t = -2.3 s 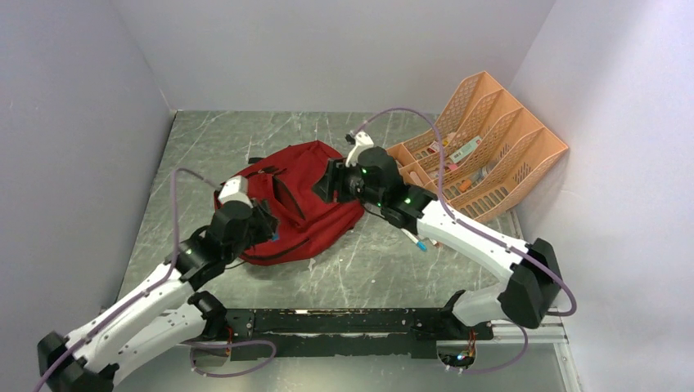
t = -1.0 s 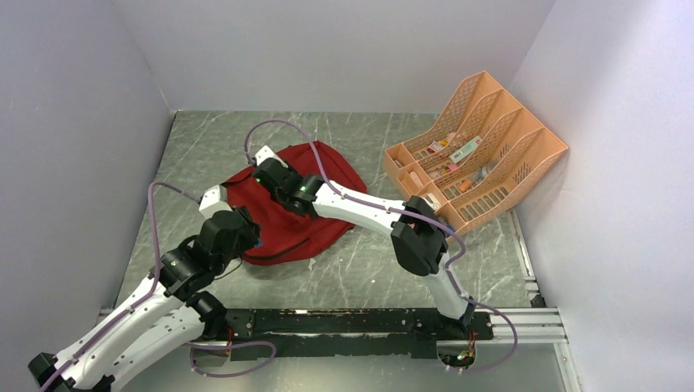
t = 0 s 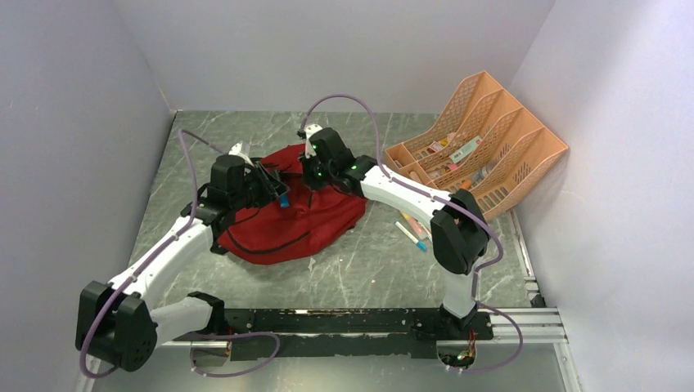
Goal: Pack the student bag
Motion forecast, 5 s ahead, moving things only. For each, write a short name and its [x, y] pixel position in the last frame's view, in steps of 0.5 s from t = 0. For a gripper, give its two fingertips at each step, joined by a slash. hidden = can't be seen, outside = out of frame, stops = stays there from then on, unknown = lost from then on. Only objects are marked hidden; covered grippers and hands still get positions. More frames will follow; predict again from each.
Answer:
black marker with blue cap: [279, 192] [287, 194] [294, 196] [298, 197] [297, 192] [301, 192] [300, 194] [307, 197] [307, 202] stops
robot's left gripper: [285, 190]/[288, 188] [296, 186]/[299, 184] [302, 206]/[305, 204] [304, 196]/[307, 194] [303, 193]/[307, 190] [300, 190]/[309, 184] [291, 188]/[294, 186] [264, 203]/[271, 201] [259, 210]/[267, 207] [259, 215]/[267, 212] [263, 221]/[270, 219]
robot's right gripper: [304, 181]/[304, 181] [304, 181]/[304, 181] [304, 182]/[304, 182] [305, 184]/[305, 184] [304, 184]/[304, 184] [305, 182]/[305, 182] [305, 182]/[305, 182] [304, 187]/[312, 184] [364, 200]/[378, 197] [385, 217]/[403, 214] [391, 227]/[407, 225]

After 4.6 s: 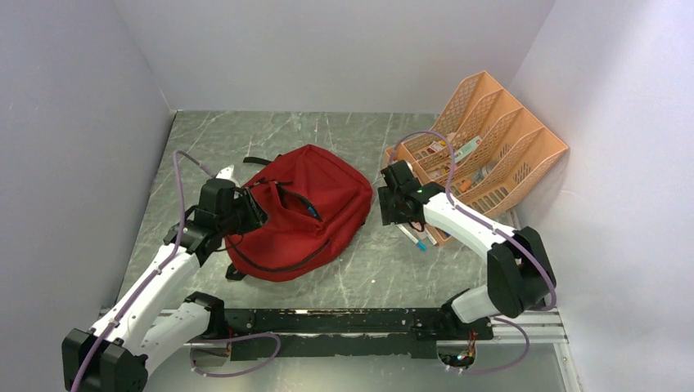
white marker with blue cap: [411, 236] [410, 237] [404, 241] [387, 224] [352, 213] [316, 211] [310, 213] [305, 211] [277, 213] [261, 217] [272, 215]
robot's left gripper: [260, 218]/[268, 215] [263, 221]/[271, 218] [265, 221]/[272, 218] [272, 216]/[280, 214] [304, 208]/[315, 211] [313, 210]/[322, 213] [318, 210]/[319, 211] [311, 209]/[313, 210] [274, 210]/[277, 209] [263, 213]/[265, 212] [266, 217]/[269, 216]
robot's right gripper: [388, 220]/[406, 217] [392, 228]/[407, 226] [395, 232]/[400, 231] [391, 214]/[391, 214] [339, 196]/[339, 196] [315, 195]/[315, 195] [313, 196]/[313, 196] [312, 195]/[319, 196] [313, 190]/[324, 187] [292, 202]/[307, 189] [308, 196]/[309, 194]

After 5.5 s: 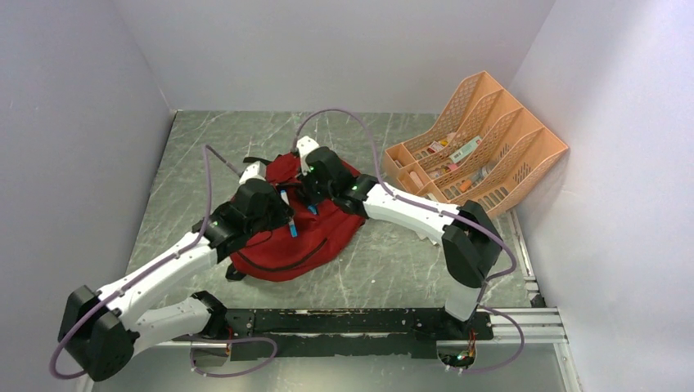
white marker with blue cap: [288, 213] [293, 199] [296, 190] [299, 201] [303, 197] [305, 197] [306, 199] stops
robot's left gripper: [291, 211]/[293, 210] [295, 191]/[297, 190] [300, 187]/[302, 186] [303, 199]/[305, 198] [307, 191]/[309, 189] [305, 192]/[311, 185] [303, 188]/[306, 184] [285, 207]/[289, 205] [268, 207]/[274, 204] [259, 203]/[266, 200] [257, 205]/[265, 202]
robot's right gripper: [307, 187]/[307, 187] [306, 186]/[306, 186] [306, 187]/[306, 187] [305, 186]/[305, 186] [305, 187]/[305, 187] [306, 187]/[306, 187] [305, 188]/[305, 188] [308, 182]/[316, 178] [383, 198]/[398, 197] [397, 215]/[413, 215] [397, 217]/[411, 217]

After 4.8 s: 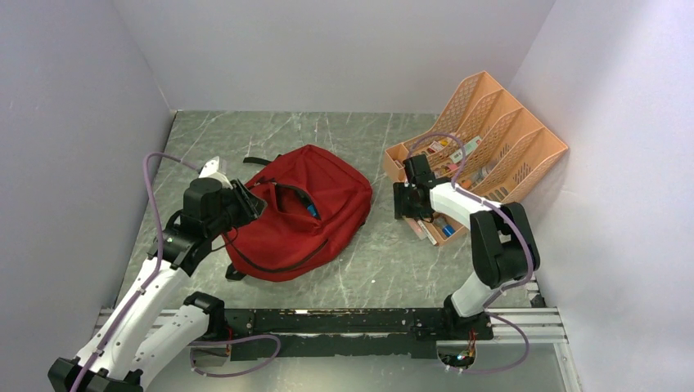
pink highlighter with yellow cap: [414, 225] [406, 224] [397, 212] [358, 203] [323, 195] [314, 194] [308, 193] [275, 198] [266, 202] [268, 207] [288, 208]
robot's left gripper: [257, 205]/[264, 202] [257, 205]/[265, 202] [270, 201]/[278, 199] [302, 201]/[314, 203] [307, 201]/[318, 203] [312, 201]/[319, 202] [311, 200]/[312, 200] [279, 204]/[280, 204] [270, 208]/[271, 208] [270, 213]/[272, 212] [291, 214]/[292, 214]
robot's right gripper: [398, 217]/[415, 216] [398, 218]/[406, 218] [394, 205]/[400, 205] [336, 181]/[342, 182] [318, 184]/[323, 185] [309, 183]/[314, 185] [312, 180]/[320, 181] [318, 184]/[332, 181] [294, 199]/[309, 187] [303, 195]/[309, 188] [305, 188]/[305, 188]

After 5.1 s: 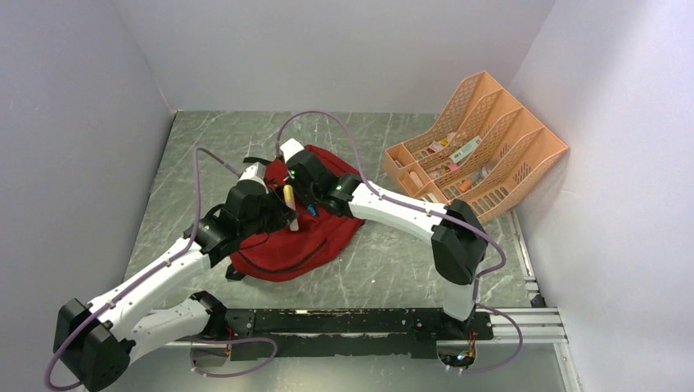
pink highlighter with yellow cap: [292, 208] [294, 208] [296, 209] [298, 202] stops
robot's left gripper: [294, 214]/[295, 213] [301, 210]/[302, 209] [300, 217]/[301, 217] [301, 202]/[302, 202] [302, 198]/[307, 193] [297, 196]/[301, 193] [278, 210]/[283, 208] [269, 208]/[274, 206] stops
robot's right gripper: [304, 188]/[304, 188] [303, 189]/[304, 189] [303, 191]/[303, 191] [302, 193]/[303, 193] [304, 190]/[304, 190] [304, 192]/[306, 191] [335, 191]/[346, 188] [402, 211]/[418, 212] [404, 222]/[423, 222] [404, 221]/[422, 219] [404, 219]/[424, 216]

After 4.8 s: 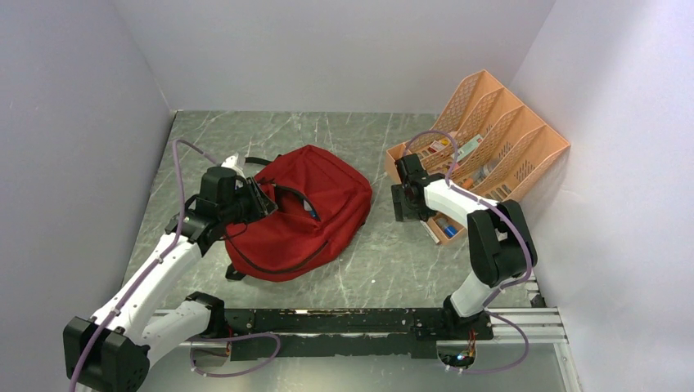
white pen with brown cap: [428, 231] [428, 231] [428, 231] [428, 231] [428, 231] [419, 233] [406, 233] [371, 213] [324, 186] [308, 183] [304, 181]
robot's left gripper: [270, 208]/[276, 205] [270, 208]/[276, 206] [271, 210]/[277, 208] [274, 211]/[280, 210] [276, 213]/[281, 211] [276, 211]/[281, 210] [275, 212]/[281, 210] [278, 199]/[292, 198] [299, 193]/[312, 196] [305, 196]/[314, 198] [307, 197]/[308, 198]
robot's right gripper: [404, 219]/[424, 216] [404, 221]/[423, 218] [404, 221]/[422, 217] [407, 221]/[425, 214] [410, 227]/[425, 220] [409, 225]/[417, 221] [402, 224]/[402, 224] [382, 185]/[382, 185] [322, 179]/[322, 179] [310, 170]/[310, 170] [304, 170]/[310, 173]

